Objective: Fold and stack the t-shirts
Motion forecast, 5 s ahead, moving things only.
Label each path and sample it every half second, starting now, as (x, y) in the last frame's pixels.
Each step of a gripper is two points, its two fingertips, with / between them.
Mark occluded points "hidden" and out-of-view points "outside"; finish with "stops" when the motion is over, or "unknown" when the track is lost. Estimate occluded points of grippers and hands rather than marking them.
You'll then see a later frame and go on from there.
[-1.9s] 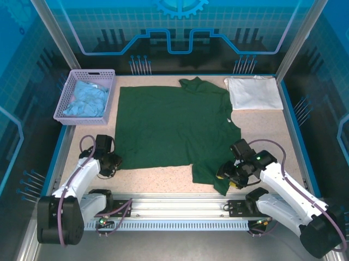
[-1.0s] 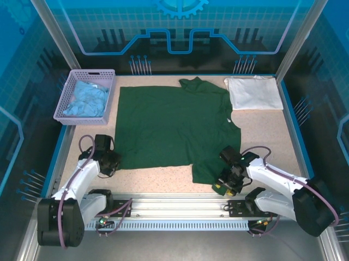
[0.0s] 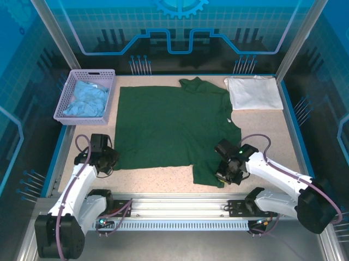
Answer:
dark green t-shirt: (179, 130) (179, 130) (179, 130) (179, 128) (179, 125) (178, 122) (178, 120) (177, 118) (177, 116) (177, 116) (179, 123)
robot's left gripper: (114, 160)/(115, 160) (113, 171)/(120, 160) (115, 173)/(120, 165) (116, 172)/(117, 171) (116, 163)/(116, 162) (115, 147)/(116, 147) (117, 134)/(117, 134) (115, 138)/(116, 136) (116, 127)/(119, 123) (135, 140)/(139, 136) (125, 152)/(128, 148)
robot's right gripper: (223, 180)/(223, 180) (223, 177)/(223, 177) (223, 177)/(223, 177) (223, 177)/(223, 177) (227, 174)/(227, 174) (227, 155)/(227, 155) (221, 126)/(221, 126) (219, 120)/(220, 121) (224, 118)/(229, 123) (220, 141)/(222, 143) (222, 149)/(226, 152)

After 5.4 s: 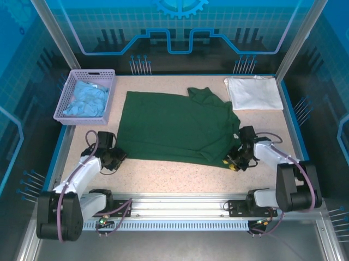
robot's left gripper: (121, 162)/(125, 157) (150, 143)/(162, 142) (207, 155)/(213, 163) (206, 159)/(217, 165) (210, 162)/(219, 161) (208, 162)/(216, 159) (206, 162)/(214, 159) (210, 158)/(210, 158) (205, 150)/(206, 149) (199, 140)/(202, 139) (186, 141)/(195, 137)
robot's right gripper: (226, 162)/(230, 166) (230, 147)/(242, 157) (235, 150)/(240, 154) (232, 151)/(238, 156) (231, 151)/(237, 156) (231, 151)/(236, 156) (231, 151)/(236, 156) (231, 152)/(236, 156) (231, 152)/(236, 156) (234, 147)/(240, 152) (234, 139)/(240, 144)

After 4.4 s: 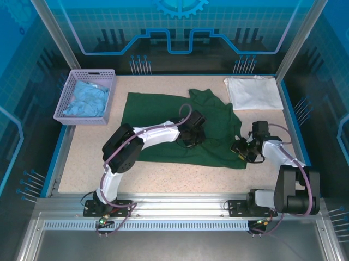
dark green t-shirt: (183, 129) (183, 129) (181, 129) (180, 130) (182, 133) (182, 133) (181, 133) (177, 139) (178, 142) stops
robot's left gripper: (200, 141)/(201, 141) (190, 142)/(198, 138) (160, 140)/(169, 135) (132, 154)/(138, 146) (119, 156)/(126, 148) (138, 153)/(145, 149) (129, 164)/(136, 158) (124, 171)/(130, 166) (133, 154)/(135, 153) (111, 138)/(118, 131) (100, 134)/(107, 126)
robot's right gripper: (233, 150)/(239, 155) (236, 140)/(241, 145) (216, 145)/(222, 148) (216, 155)/(224, 159) (221, 152)/(231, 159) (195, 161)/(202, 162) (195, 165)/(203, 166) (185, 171)/(194, 173) (190, 172)/(198, 173) (139, 165)/(142, 165) (122, 166)/(124, 165)

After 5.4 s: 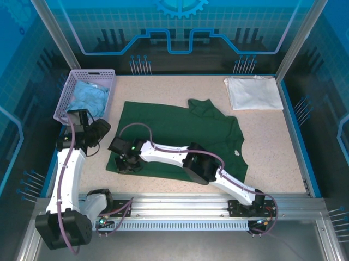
dark green t-shirt: (178, 144) (175, 149) (174, 151) (174, 151) (176, 150) (177, 150) stops
robot's left gripper: (99, 135)/(106, 126) (97, 137)/(105, 126) (109, 137)/(117, 127) (125, 138)/(133, 129) (131, 126)/(140, 118) (128, 111)/(139, 103) (120, 114)/(129, 107) (121, 119)/(128, 112) (124, 121)/(130, 114) (125, 115)/(133, 109) (127, 116)/(132, 113)
robot's right gripper: (122, 172)/(123, 172) (118, 195)/(123, 192) (124, 145)/(134, 143) (174, 115)/(182, 116) (201, 118)/(208, 123) (210, 118)/(217, 124) stops

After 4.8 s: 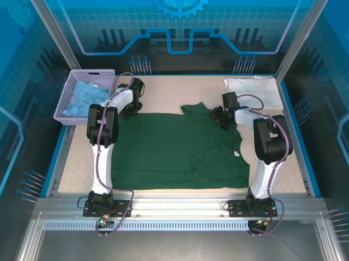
robot's left gripper: (127, 117)/(133, 112) (128, 115)/(131, 113) (132, 113)/(133, 112) stops
robot's right gripper: (211, 116)/(218, 122) (210, 112)/(217, 118) (202, 100)/(212, 104) (202, 105)/(210, 107) (199, 109)/(207, 110) (201, 110)/(202, 110) (200, 109)/(205, 109) (203, 109)/(207, 109) (207, 111)/(207, 111) (206, 118)/(206, 118) (208, 141)/(216, 141)

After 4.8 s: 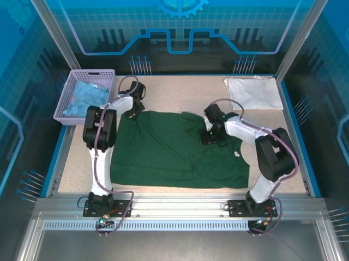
robot's left gripper: (132, 113)/(133, 112) (132, 112)/(133, 112) (132, 113)/(133, 112) (132, 113)/(134, 112) (132, 113)/(134, 112) (132, 113)/(134, 112) (128, 113)/(129, 112) (116, 115)/(125, 108) (120, 112)/(128, 107) (123, 114)/(128, 111) (127, 111)/(127, 111)
robot's right gripper: (204, 142)/(209, 141) (200, 130)/(210, 131) (187, 132)/(200, 129) (191, 130)/(197, 128) (195, 130)/(195, 130) (193, 137)/(193, 137) (200, 139)/(200, 139) (201, 141)/(201, 141) (201, 142)/(201, 142) (203, 138)/(203, 138) (204, 136)/(204, 136)

